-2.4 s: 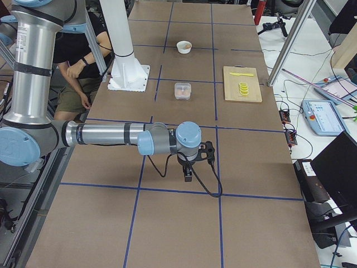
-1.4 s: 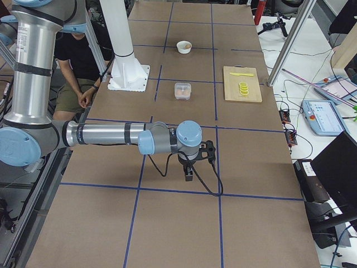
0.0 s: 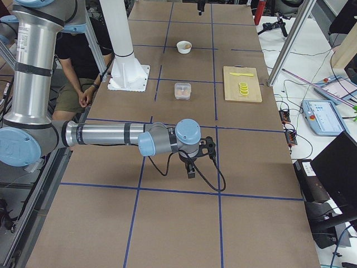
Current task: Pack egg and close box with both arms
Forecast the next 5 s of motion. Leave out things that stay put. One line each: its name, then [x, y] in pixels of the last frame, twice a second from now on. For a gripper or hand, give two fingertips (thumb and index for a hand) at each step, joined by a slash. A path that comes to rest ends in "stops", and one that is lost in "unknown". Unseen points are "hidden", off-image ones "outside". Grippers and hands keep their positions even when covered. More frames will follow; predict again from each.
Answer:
robot's left gripper: [202, 13]/[199, 16] [194, 24]/[193, 28] [190, 31]/[190, 35] [186, 38]/[186, 43] [187, 39]/[183, 44] [196, 33]/[188, 39] [194, 37]/[186, 41] [192, 40]/[183, 44] [191, 43]/[183, 46] [190, 44]/[183, 47] [189, 45]/[182, 48]

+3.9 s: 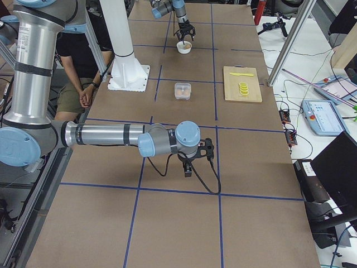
robot's left gripper: [191, 42]/[183, 46] [190, 44]/[183, 47] [189, 45]/[182, 47] [188, 46]/[181, 48] [188, 47]/[180, 49] [188, 48]/[180, 50] [188, 48]/[181, 51] [187, 49]/[181, 51] [187, 48]/[182, 50] [187, 43]/[182, 45] [189, 47]/[185, 50]

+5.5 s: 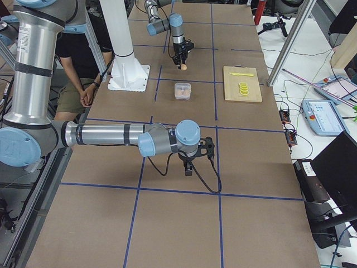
brown egg: [184, 67] [181, 76] [180, 82] [181, 84] [180, 86] [180, 87] hidden hidden hidden hidden hidden
hand on the left: [86, 100]/[86, 106] [78, 57]/[81, 58] [74, 30]/[78, 27] [74, 31]/[79, 28] [76, 32]/[81, 30] [78, 33]/[84, 32] [80, 48]/[85, 49] [83, 73]/[85, 76] [85, 98]/[85, 103] [85, 101]/[85, 106] [84, 101]/[85, 106]
robot's left gripper: [184, 66]/[180, 69] [178, 80]/[175, 82] [179, 83]/[176, 85] [179, 84]/[176, 86] [179, 84]/[176, 87] [181, 81]/[176, 86] [188, 71]/[183, 76] [197, 53]/[191, 57] [203, 43]/[197, 48] [208, 31]/[202, 36] [210, 12]/[204, 18]
robot's right gripper: [186, 152]/[188, 171] [186, 152]/[188, 171] [186, 152]/[188, 171] [186, 152]/[188, 171] [186, 152]/[187, 170] [186, 148]/[187, 166] [191, 135]/[191, 151] [193, 109]/[191, 123] [188, 83]/[185, 94] [189, 72]/[185, 83] [194, 84]/[190, 97]

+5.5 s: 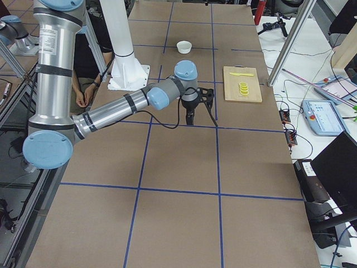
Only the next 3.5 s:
robot's left gripper: [209, 1]/[205, 6] outside/[203, 2] outside/[196, 2] outside/[196, 3] outside/[198, 3] outside/[197, 2] outside/[195, 1] outside/[193, 1]
robot's right gripper: [191, 120]/[190, 136] [182, 156]/[183, 175] [180, 160]/[181, 179] [180, 159]/[181, 178] [181, 158]/[182, 177] [181, 158]/[182, 177] [180, 156]/[180, 175] [179, 156]/[180, 175]

